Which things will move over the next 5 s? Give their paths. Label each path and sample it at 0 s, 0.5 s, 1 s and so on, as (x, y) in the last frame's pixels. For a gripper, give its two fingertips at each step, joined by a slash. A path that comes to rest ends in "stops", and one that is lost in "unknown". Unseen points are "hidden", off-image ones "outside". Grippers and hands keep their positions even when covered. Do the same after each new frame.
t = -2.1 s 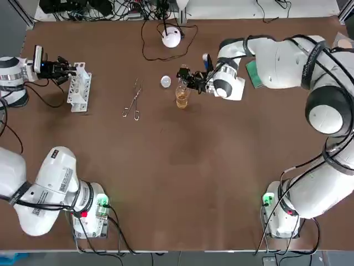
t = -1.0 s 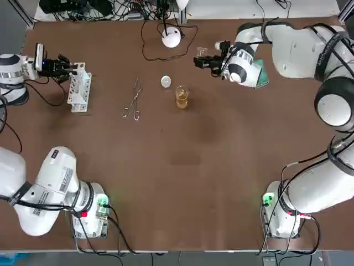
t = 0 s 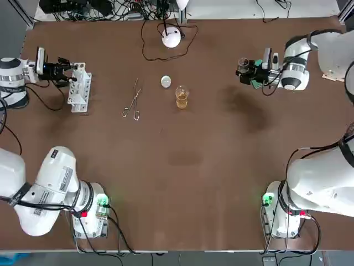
empty clear glass beaker: (242, 67) (252, 76) (262, 85) (270, 93) (270, 98) (271, 102) (272, 105) stops
left gripper: (77, 67)/(76, 79) (69, 54)/(68, 69) (60, 41)/(59, 59) (55, 27)/(55, 47) (65, 14)/(67, 30) (73, 9)/(75, 26) (73, 4)/(75, 21) outside outside outside outside
right gripper: (237, 71)/(242, 80) (247, 78)/(251, 88) (257, 85)/(260, 95) (265, 91)/(268, 102) (265, 96)/(268, 107) (265, 100)/(268, 111) (265, 103)/(268, 114) (265, 103)/(268, 115) (265, 101)/(268, 116) (266, 99)/(269, 116) (267, 95)/(271, 112)

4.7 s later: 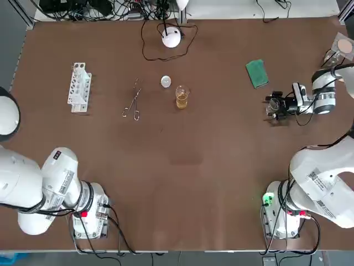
right gripper: (266, 98)/(269, 115) (267, 93)/(271, 110) (268, 91)/(272, 109) (267, 93)/(271, 110) (268, 94)/(272, 110) (269, 85)/(274, 100) (266, 71)/(272, 81) (264, 48)/(267, 54) (259, 32)/(264, 36) (255, 23)/(265, 28) (260, 14)/(275, 18)

